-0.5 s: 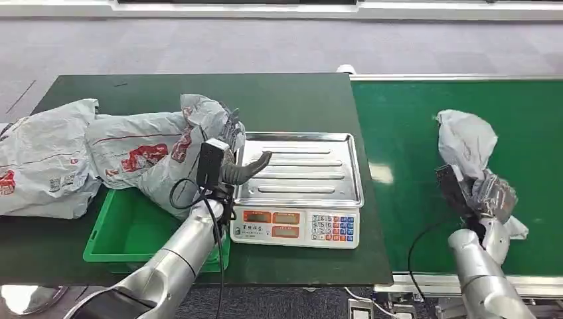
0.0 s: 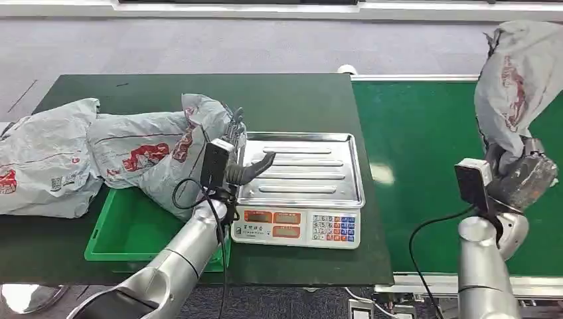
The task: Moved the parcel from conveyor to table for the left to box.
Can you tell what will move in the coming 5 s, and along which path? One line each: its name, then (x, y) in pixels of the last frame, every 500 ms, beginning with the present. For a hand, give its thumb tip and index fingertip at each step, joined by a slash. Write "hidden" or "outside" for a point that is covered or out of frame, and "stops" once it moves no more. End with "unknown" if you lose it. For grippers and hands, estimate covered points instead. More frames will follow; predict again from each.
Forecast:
grey plastic parcel with red logo: (519, 97) (409, 115) (300, 134) (278, 141) (278, 142) (282, 146) (287, 148) (285, 147) stops
left robot hand: (273, 154)/(241, 108) (268, 144)/(232, 97) (262, 133)/(223, 85) (252, 126)/(209, 78) (250, 129)/(205, 79) (260, 125)/(217, 75) (278, 139)/(260, 93) (286, 153)/(323, 146) (286, 166)/(317, 171) (291, 172)/(321, 177) (298, 173)/(331, 172)
right robot hand: (494, 146)/(525, 139) (410, 146)/(433, 142) (326, 145)/(341, 145) (297, 153)/(295, 139) (304, 157)/(315, 100) (306, 138)/(323, 91) (369, 113)/(378, 87) (399, 106)/(430, 88) (389, 107)/(433, 82) (386, 109)/(435, 81) (387, 113)/(435, 83)

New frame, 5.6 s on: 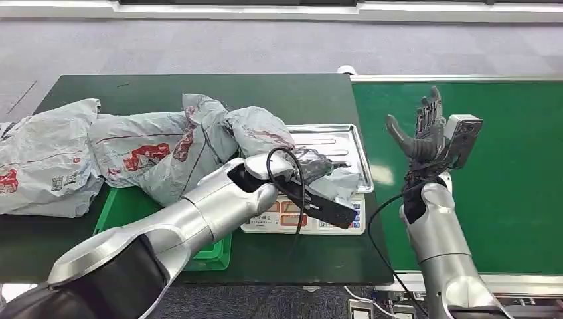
grey plastic parcel with red logo: (287, 154) (278, 142) (270, 130) (261, 118) (239, 67) (166, 87) (118, 126) (104, 154) (101, 162) stops
left robot hand: (308, 174)/(343, 165) (303, 160)/(334, 150) (299, 146)/(325, 135) (295, 132)/(317, 121) (281, 78)/(298, 61) (215, 85)/(227, 66) (157, 117)/(166, 98) (148, 132)/(154, 105) (196, 125)/(199, 78) (281, 122)/(268, 56) (313, 131)/(294, 67)
right robot hand: (389, 116)/(435, 86) (388, 114)/(435, 84) (387, 111)/(435, 82) (386, 108)/(435, 79) (393, 114)/(442, 89) (405, 127)/(453, 103) (427, 145)/(475, 123) (442, 154)/(492, 132) (428, 145)/(480, 119) (395, 125)/(448, 90) (367, 125)/(415, 83)

